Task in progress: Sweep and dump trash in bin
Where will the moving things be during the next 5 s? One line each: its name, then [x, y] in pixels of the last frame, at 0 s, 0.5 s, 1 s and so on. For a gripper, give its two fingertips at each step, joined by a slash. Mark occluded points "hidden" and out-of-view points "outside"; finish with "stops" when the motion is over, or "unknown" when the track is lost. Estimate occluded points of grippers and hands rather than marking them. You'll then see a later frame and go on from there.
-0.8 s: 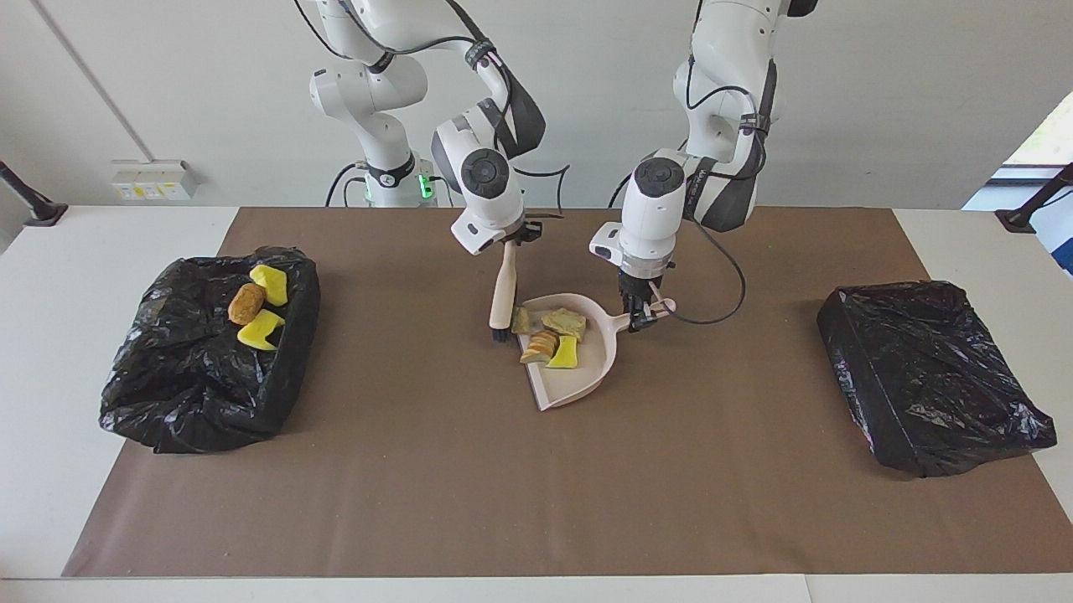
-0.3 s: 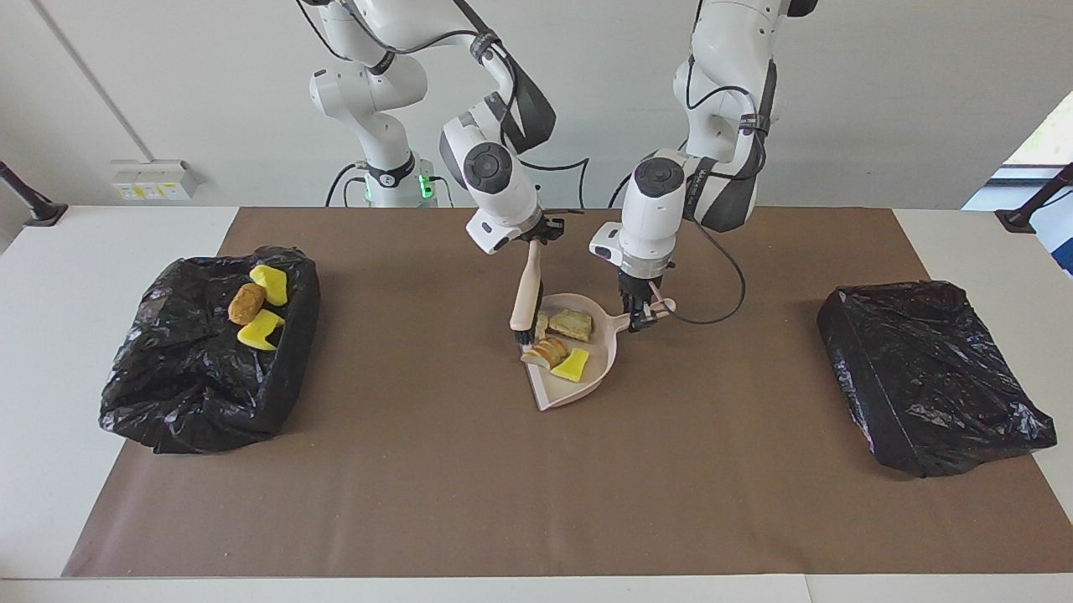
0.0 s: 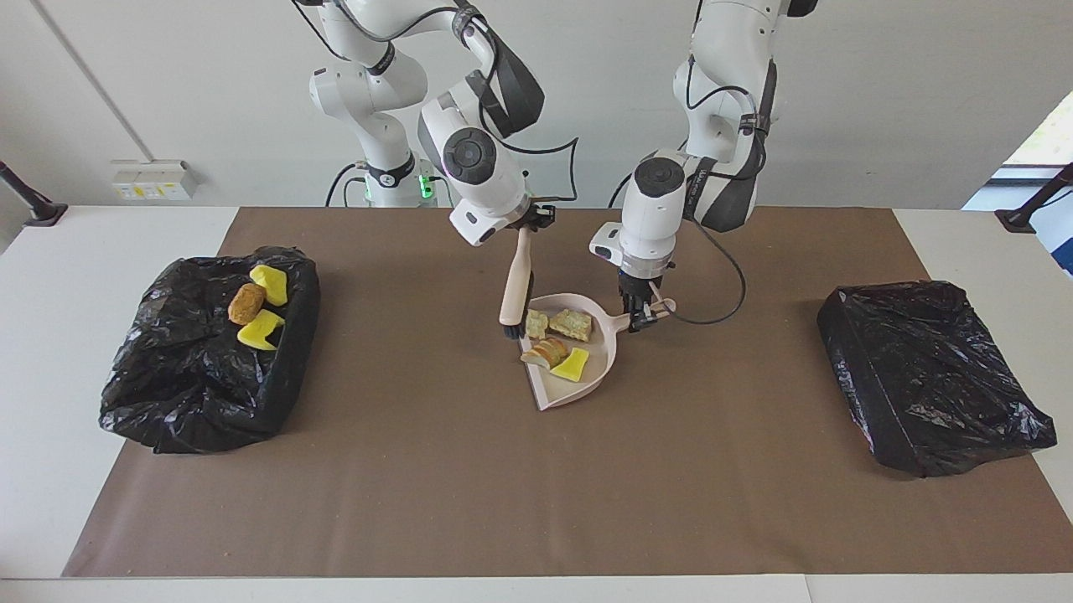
wooden-handled brush: [516, 283] [481, 272] [508, 254] [520, 259] [527, 261] [527, 260] [525, 254] stops
pink dustpan: [573, 347] [591, 355] [714, 330] [828, 297] [897, 284] [986, 303] [1003, 324] [1013, 317] [1020, 303] [1009, 298] [959, 314]
small bread slice: [536, 323] [548, 331] [666, 300] [780, 268] [847, 260] [929, 285] [925, 316] [880, 348] stops
pale bread chunk: [570, 323] [589, 333] [712, 305] [822, 275] [887, 261] [974, 274] [985, 295] [952, 298] [915, 301] [889, 303] [889, 303]
striped croissant piece: [545, 352] [564, 360] [687, 332] [809, 301] [884, 289] [979, 308] [985, 331] [975, 329] [937, 349] [909, 363] [909, 363]
yellow sponge piece: [570, 365] [589, 373] [717, 348] [842, 317] [919, 300] [1024, 312] [1035, 335] [1025, 334] [978, 340] [944, 345] hidden
robot's left gripper: [629, 320]/[634, 332] [678, 328]/[685, 341] [779, 307]/[787, 320] [885, 271]/[897, 284] [973, 240]/[990, 250] [1049, 244]/[1071, 253] [1071, 256]/outside outside outside outside [1017, 249]/[1036, 261]
robot's right gripper: [518, 227]/[531, 227] [491, 208]/[503, 210] [513, 203]/[524, 204] [515, 213]/[526, 213] [524, 218]/[535, 218] [520, 216]/[531, 216] [514, 214]/[550, 214] [495, 210]/[539, 211] [448, 222]/[497, 228] [405, 224]/[459, 232] [353, 205]/[407, 218]

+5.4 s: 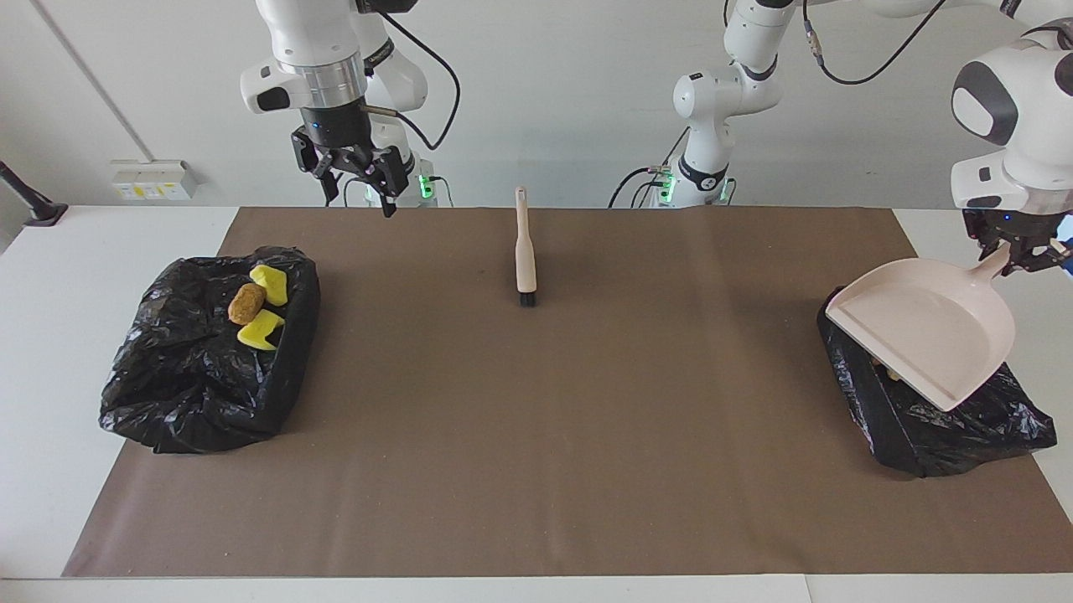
pink dustpan: [927, 327] [805, 364] [599, 392] [565, 399] [556, 402] [525, 404] [531, 404] stops
robot's left gripper: [917, 281]/[936, 292] [748, 311]/[766, 317] [597, 323]/[614, 325] [559, 330]/[576, 331] [529, 345]/[546, 347] [521, 342]/[537, 342] [519, 343]/[549, 342] [542, 349]/[586, 353] [636, 307]/[686, 315] [739, 255]/[801, 265] [825, 205]/[892, 213]
robot's right gripper: [289, 186]/[342, 202] [218, 176]/[276, 186] [229, 185]/[287, 193] [231, 192]/[290, 198] [233, 193]/[292, 198] [233, 193]/[292, 198] [233, 193]/[293, 198] [239, 195]/[298, 199] stops

